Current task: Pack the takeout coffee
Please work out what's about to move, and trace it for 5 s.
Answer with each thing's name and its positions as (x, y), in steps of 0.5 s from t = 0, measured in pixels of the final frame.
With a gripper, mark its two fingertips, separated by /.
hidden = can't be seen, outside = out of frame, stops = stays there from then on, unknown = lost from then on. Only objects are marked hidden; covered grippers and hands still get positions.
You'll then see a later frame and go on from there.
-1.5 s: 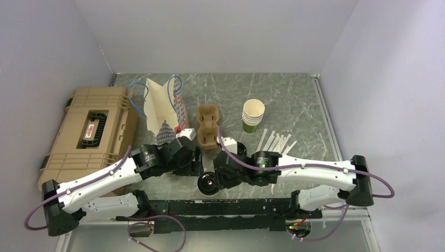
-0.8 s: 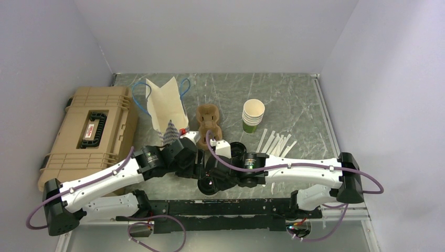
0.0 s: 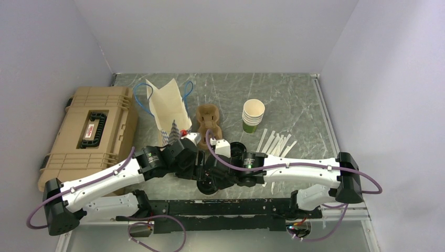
robot's left gripper: (191, 174)/(205, 176) (190, 175)/(204, 177) (190, 175)/(203, 177) (192, 179)/(203, 180) (192, 179)/(203, 180) (190, 181)/(201, 182) (189, 182)/(200, 183) (190, 180)/(201, 181) (190, 179)/(201, 180) (188, 169)/(204, 171) (180, 148)/(201, 152)
robot's right gripper: (213, 183)/(218, 182) (216, 179)/(218, 178) (215, 171)/(217, 170) (217, 172)/(219, 171) (216, 174)/(218, 173) (214, 179)/(215, 179) (212, 179)/(214, 178) (215, 182)/(223, 179) (216, 178)/(227, 174) (217, 175)/(229, 170) (219, 163)/(234, 157)

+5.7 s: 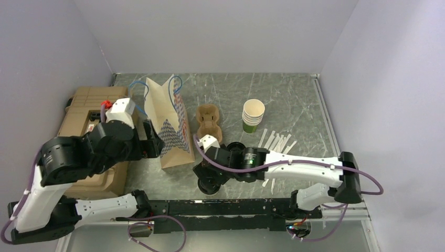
coffee cup with black lid: (209, 182) (209, 182) (209, 182) (217, 175) (248, 154) (262, 145) (260, 141) (256, 139) stops
robot's left gripper: (139, 144)/(164, 143) (136, 150)/(160, 148) (135, 152)/(159, 150) (136, 153)/(161, 152) (139, 155)/(164, 155) (139, 156)/(163, 156) (141, 156)/(165, 157) (143, 156)/(167, 158) (143, 157)/(167, 158) (148, 145)/(173, 147) (143, 92)/(171, 92)
robot's right gripper: (204, 184)/(222, 169) (201, 187)/(217, 172) (201, 186)/(216, 173) (210, 178)/(226, 165) (241, 153)/(260, 145) (257, 141)/(275, 137) (255, 135)/(273, 133) (249, 134)/(266, 133) (247, 134)/(265, 134) (246, 120)/(267, 119) (240, 111)/(261, 108)

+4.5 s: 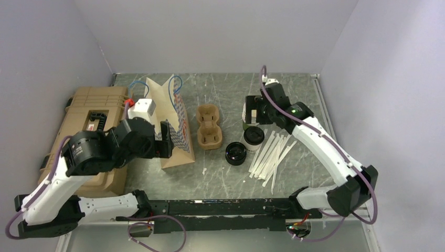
robot's left gripper: (148, 143)/(173, 145) (142, 91)/(170, 90) (127, 104)/(150, 100) (142, 114)/(154, 111) (149, 117)/(149, 117) (147, 117)/(147, 117) (147, 118)/(147, 118) (147, 121)/(147, 121) stops
robot's right gripper: (246, 118)/(267, 118) (240, 111)/(260, 108) (239, 117)/(259, 114) (239, 121)/(258, 117) (232, 123)/(249, 119) (214, 122)/(227, 118) (214, 128)/(219, 126) (212, 141)/(218, 137) (210, 142)/(212, 138) (207, 148)/(209, 141) (207, 147)/(209, 140)

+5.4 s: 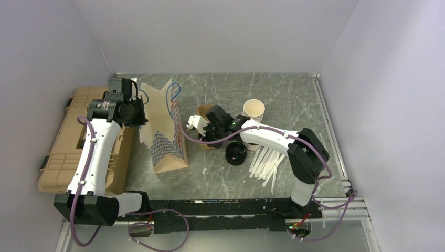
brown pulp cup carrier: (209, 127) (209, 127) (209, 127) (209, 127) (209, 127) (209, 127) (209, 129) (208, 134) (209, 146) stops
robot's right gripper: (208, 146)/(209, 143) (208, 146)/(209, 143) (209, 144)/(209, 143) (209, 142)/(209, 142) (209, 127)/(209, 127) (210, 120)/(210, 120) (211, 136)/(211, 136) (208, 151)/(209, 148) (207, 152)/(210, 143) (209, 153)/(211, 139) (207, 153)/(207, 140)

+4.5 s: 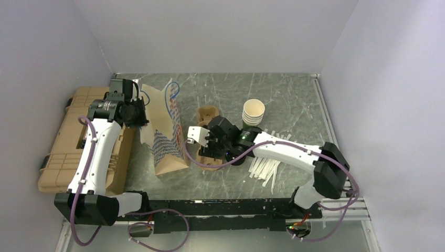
brown pulp cup carrier: (209, 148) (209, 148) (209, 148) (210, 148) (212, 135) (210, 117) (171, 105) (155, 110) (165, 125) (168, 134) (169, 140)
robot's right gripper: (209, 153)/(211, 138) (207, 153)/(207, 140) (207, 151)/(208, 141) (208, 148)/(208, 142) (210, 137)/(211, 131) (209, 120)/(210, 113) (173, 103)/(175, 94) (151, 111)/(153, 105) (166, 123)/(166, 118) (167, 136)/(167, 132) (164, 143)/(164, 139)

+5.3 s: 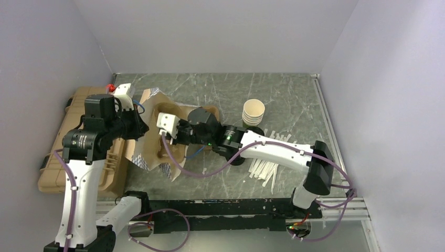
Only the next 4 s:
paper bag with blue handles: (162, 134) (161, 134) (163, 133) (171, 131) (172, 134) stops
brown pulp cup carrier: (171, 134) (172, 130) (174, 125) (174, 126) (169, 138) (167, 141) (168, 143) stops
robot's right gripper: (166, 133)/(167, 130) (167, 130)/(168, 126) (170, 124)/(171, 121) (171, 122)/(172, 120) (165, 139)/(166, 136) (161, 142)/(162, 136) (158, 147)/(162, 129) (166, 133)/(171, 112) (200, 125)/(213, 103)

